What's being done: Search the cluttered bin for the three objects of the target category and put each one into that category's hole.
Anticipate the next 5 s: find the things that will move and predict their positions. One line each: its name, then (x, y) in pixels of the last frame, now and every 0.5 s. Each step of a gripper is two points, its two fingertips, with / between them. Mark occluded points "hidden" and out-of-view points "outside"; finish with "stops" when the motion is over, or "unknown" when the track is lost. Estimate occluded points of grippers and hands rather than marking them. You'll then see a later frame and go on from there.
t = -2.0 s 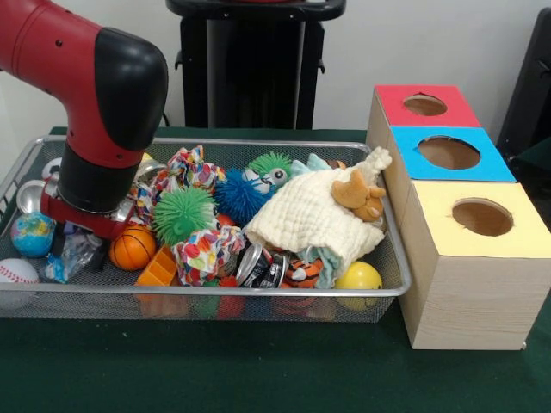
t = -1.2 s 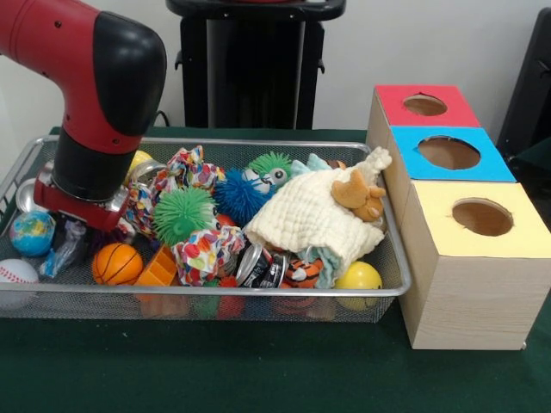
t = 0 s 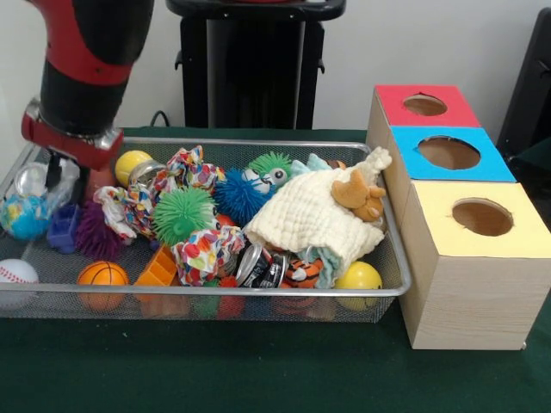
crushed clear plastic bottle: (60, 187) (49, 106) (111, 94) (197, 85) (277, 83) (317, 101) (357, 109) (407, 96) (427, 87) (424, 90) (410, 114)
blue globe ball: (24, 216) (30, 242) stops
crushed black soda can: (42, 182) (46, 199) stops
gripper: (54, 173)/(42, 167) (49, 109)/(36, 103) (112, 95)/(99, 93) (199, 84)/(187, 84) (283, 83)/(270, 83) (330, 108)/(318, 108) (354, 119)/(342, 119) (414, 104)/(402, 103) (431, 95)/(419, 94) (429, 96)/(417, 95) (412, 124)/(400, 122)

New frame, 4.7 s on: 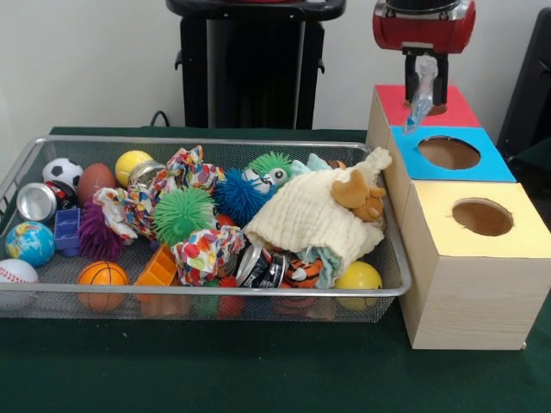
crushed clear plastic bottle: (421, 94) (402, 128) (396, 140) (396, 138) (405, 114) (433, 77) (445, 62) (448, 99) (449, 134) (453, 147) (456, 146)
gripper: (424, 103)/(412, 101) (404, 138)/(392, 136) (394, 153)/(383, 151) (398, 147)/(386, 145) (406, 123)/(395, 121) (433, 88)/(421, 86) (446, 73)/(433, 71) (449, 107)/(436, 105) (450, 148)/(437, 146) (457, 156)/(444, 154) (456, 156)/(443, 154)

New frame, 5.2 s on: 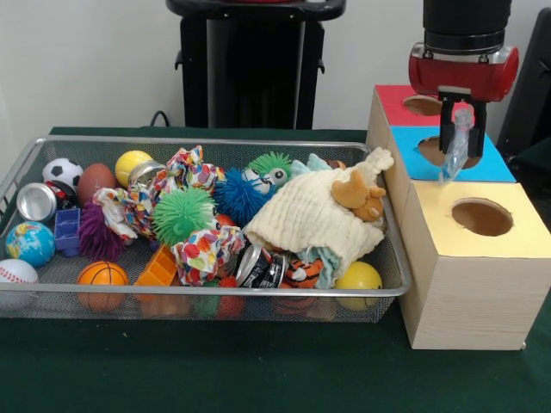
crushed clear plastic bottle: (457, 145) (470, 131) (472, 119) (454, 118) (430, 123) (430, 125) (433, 127) (438, 133) (441, 142) (442, 151) hidden
gripper: (457, 155)/(445, 153) (471, 140)/(459, 138) (477, 127)/(464, 126) (456, 126)/(444, 124) (427, 131)/(417, 128) (429, 134)/(420, 132) (433, 138)/(425, 136) (435, 145)/(427, 143) (437, 152)/(428, 151) (444, 157)/(425, 153) (456, 157)/(426, 150)

